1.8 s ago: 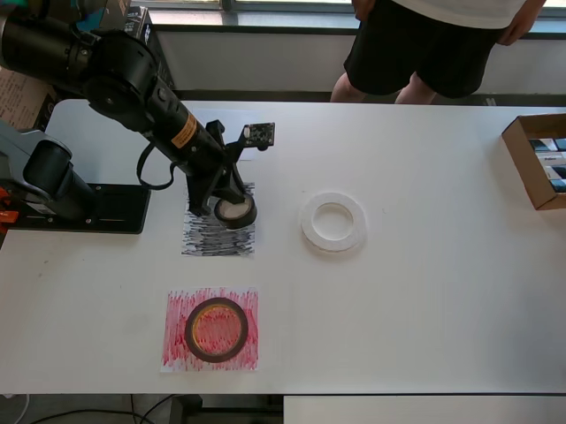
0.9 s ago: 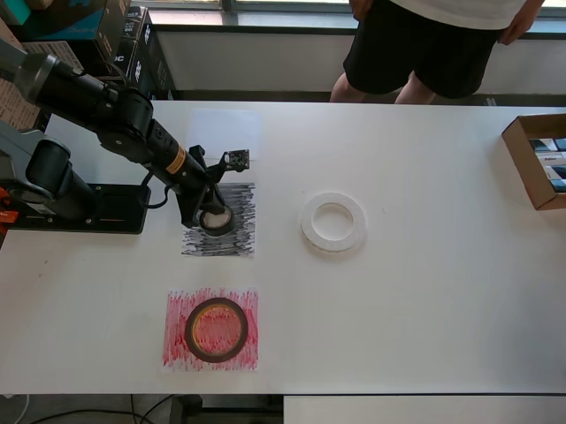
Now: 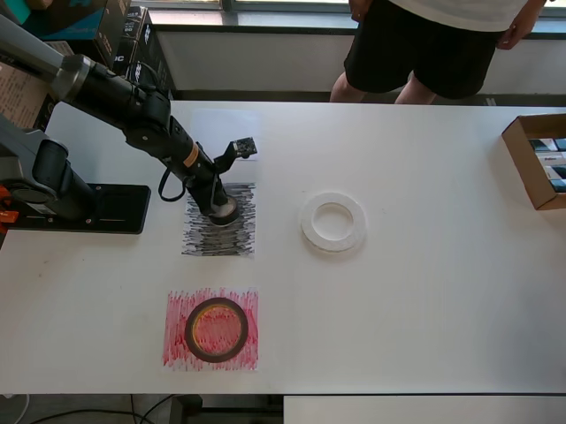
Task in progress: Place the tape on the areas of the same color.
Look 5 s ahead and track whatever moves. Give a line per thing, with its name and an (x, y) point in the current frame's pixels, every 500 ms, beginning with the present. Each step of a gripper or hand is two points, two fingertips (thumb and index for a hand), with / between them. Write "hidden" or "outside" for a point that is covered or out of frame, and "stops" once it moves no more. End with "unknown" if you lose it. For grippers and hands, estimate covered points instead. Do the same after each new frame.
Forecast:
hand on the left: (365, 13)/(359, 22) outside outside outside (310, 29)/(305, 37) (272, 61)/(265, 70) (292, 70)/(286, 79) (290, 57)/(286, 65) (319, 65)/(314, 66) (334, 72)/(328, 72) (335, 71)/(329, 73)
hand on the right: (501, 41)/(497, 48) (442, 89)/(444, 116) (430, 92)/(431, 116) (430, 73)/(427, 87) (429, 59)/(424, 68) (430, 55)/(424, 63) (440, 55)/(434, 63) (445, 69)/(438, 82) (471, 51)/(466, 64) (487, 40)/(485, 53) (483, 48)/(477, 56)
robot's right gripper: (221, 195)/(222, 198) (221, 197)/(222, 201) (221, 191)/(224, 200) (258, 181)/(259, 193) (295, 178)/(293, 192) (338, 214)/(333, 227) (348, 219)/(344, 231) (342, 230)/(337, 242) (338, 230)/(334, 242) (330, 236)/(327, 248) (329, 236)/(326, 248)

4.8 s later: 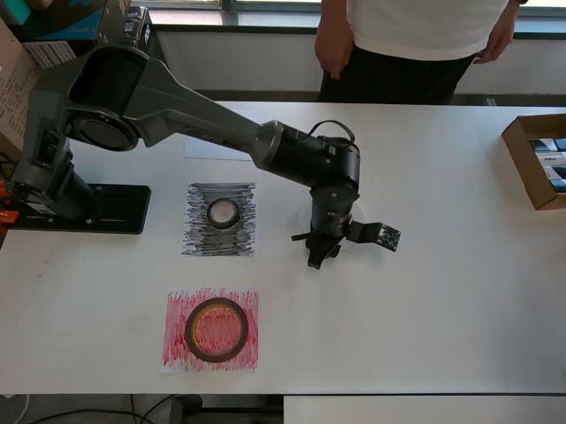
white tape roll: (333, 222) (333, 222) (333, 222) (335, 219) (339, 212) (343, 205) (336, 109) (271, 64) (228, 107) (219, 127) (223, 126)
hand on the left: (337, 74)/(332, 77) (333, 70)/(328, 71) (333, 69)/(328, 70) (332, 69)/(327, 70) (332, 69)/(327, 71) (332, 70)/(326, 71) (334, 68)/(328, 70) (323, 53)/(316, 57) (322, 42)/(316, 45) (324, 36)/(318, 38) (325, 34)/(320, 37)
robot's right gripper: (329, 236)/(326, 248) (329, 236)/(326, 248) (326, 236)/(323, 248) (325, 234)/(322, 245) (324, 236)/(322, 243) (335, 228)/(334, 236) (346, 121)/(349, 128) (280, 63)/(285, 68) (241, 120)/(246, 123) (226, 142)/(231, 146) (231, 137)/(235, 141)

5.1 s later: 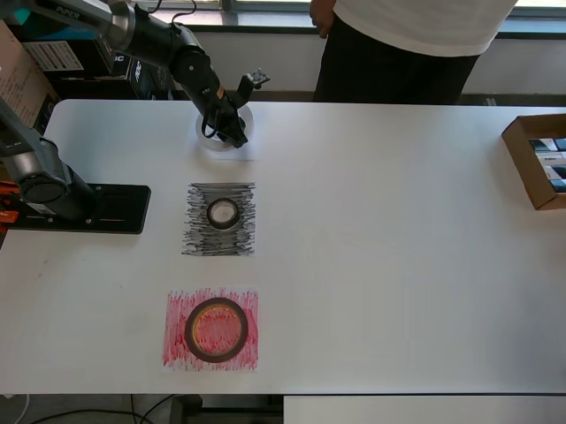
hand on the left: (325, 34)/(320, 37) (323, 38)/(317, 39) (311, 33)/(306, 34) (287, 25)/(282, 26) (284, 36)/(278, 37) (300, 46)/(294, 46) (317, 45)/(311, 45) (321, 47)/(315, 47) stops
hand on the right: outside outside (485, 18)/(491, 28) (470, 37)/(467, 48) (457, 37)/(449, 46) (461, 38)/(454, 46) (471, 55)/(464, 63) (477, 50)/(472, 56) (482, 48)/(477, 55) stops
robot's right gripper: (234, 137)/(238, 141) (236, 138)/(240, 143) (235, 139)/(239, 143) (234, 138)/(240, 144) (242, 128)/(248, 134) (254, 91)/(260, 99) (207, 89)/(210, 97) (142, 90)/(141, 93) (117, 81)/(116, 81) (127, 101)/(127, 101) (146, 125)/(146, 125)

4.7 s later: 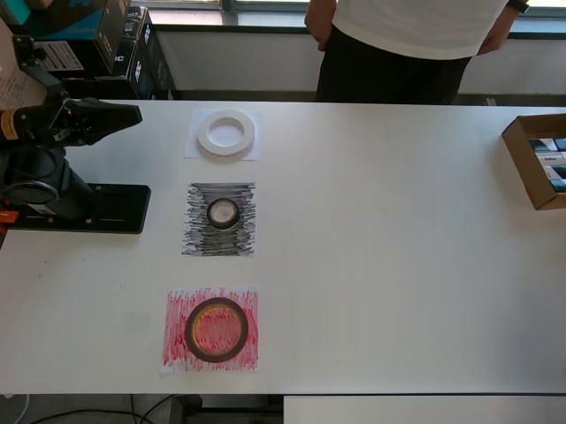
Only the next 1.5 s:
robot's right gripper: (137, 114)/(137, 114) (147, 126)/(147, 126) (155, 147)/(155, 147) (155, 147)/(155, 147)

